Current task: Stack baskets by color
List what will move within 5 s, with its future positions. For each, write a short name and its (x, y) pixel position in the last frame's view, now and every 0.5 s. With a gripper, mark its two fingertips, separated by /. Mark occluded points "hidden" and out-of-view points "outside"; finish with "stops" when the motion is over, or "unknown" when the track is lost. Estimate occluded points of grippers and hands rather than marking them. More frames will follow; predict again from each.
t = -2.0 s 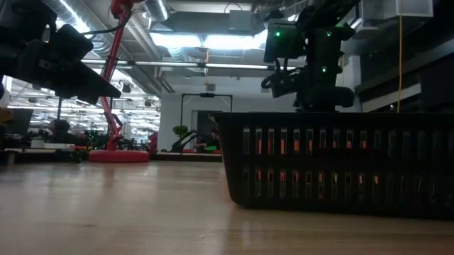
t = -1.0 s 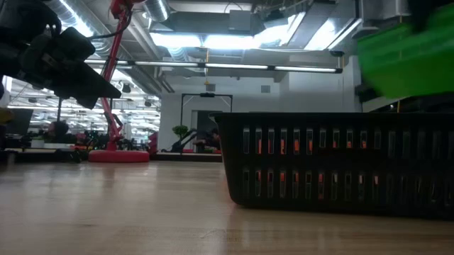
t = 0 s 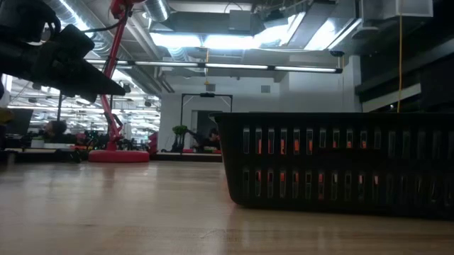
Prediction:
black slotted basket: (342, 163) (342, 163) (342, 163) (342, 163) (342, 163) (338, 162) (329, 161) (325, 161) stops
black slotted basket: hidden hidden hidden hidden hidden hidden (387, 99) (418, 87) (445, 91) (446, 107) (444, 115)
robot's right gripper: outside outside (451, 75)/outside (417, 113)/(434, 112) (422, 132)/(440, 129) (416, 141)/(418, 140) (336, 69)/(336, 69) (370, 79)/(370, 79) (440, 83)/(440, 83) (411, 99)/(412, 99) (411, 101)/(416, 100)

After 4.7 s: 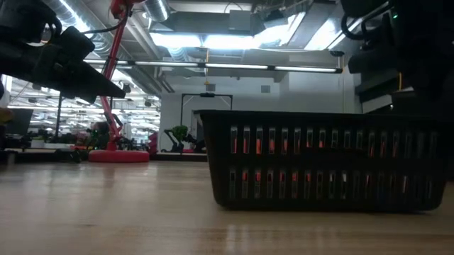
black slotted basket: (325, 161) (325, 161) (325, 161) (325, 161) (325, 161) (325, 161) (325, 161) (323, 157) (319, 149) (350, 58) (396, 39)
black slotted basket: (444, 112) (444, 117) hidden hidden hidden hidden hidden hidden hidden (444, 159) (444, 159)
robot's right gripper: (412, 99)/(413, 99) (411, 101)/(418, 99) (419, 99)/(428, 96) (264, 59)/(268, 66) (213, 19)/(215, 27) outside/(290, 5) (307, 36)/(301, 58) (326, 128)/(315, 138) (313, 154)/(313, 155) (339, 21)/(339, 21) (360, 81)/(360, 81)

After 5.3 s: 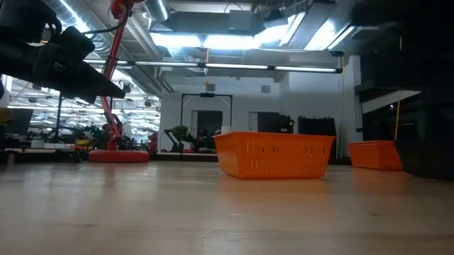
black slotted basket: (436, 53) (445, 108) (445, 125) (444, 149) (444, 154) stops
orange slotted basket: (274, 155) (274, 155) (274, 155) (274, 155) (274, 155) (274, 155) (274, 155) (274, 155) (278, 148) (330, 83) (365, 98)
robot's right gripper: (397, 76)/(397, 76) (425, 109)/(425, 109) (426, 126)/(426, 126) (423, 127)/(436, 123) (330, 91)/(342, 95) (256, 59)/(258, 64) (267, 112)/(264, 114) (277, 139)/(274, 139) (270, 153)/(270, 153) (306, 83)/(307, 83) (354, 118)/(354, 118)

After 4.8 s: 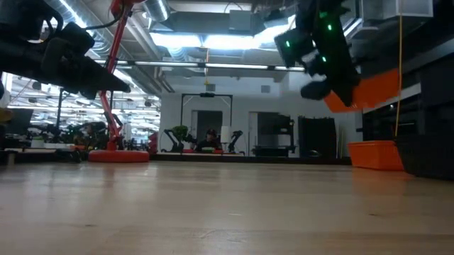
orange slotted basket: (362, 91) (370, 108) (378, 124) (386, 140) (382, 148) stops
robot's right gripper: (340, 103)/(340, 103) (357, 131)/(357, 131) (353, 134)/(355, 132) (352, 136)/(359, 132) (337, 130)/(346, 126) (320, 121)/(326, 120) (344, 112)/(347, 109) (385, 139)/(386, 136) (413, 154)/(413, 148) (341, 111)/(341, 112) (326, 79)/(319, 85)

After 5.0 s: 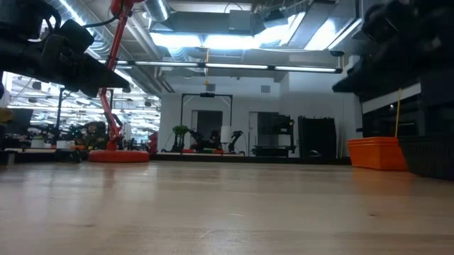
robot's right gripper: (326, 79)/(319, 85) (339, 114)/(333, 116) (337, 85)/(332, 90) (343, 44)/(337, 54) (357, 12)/(350, 23) stops

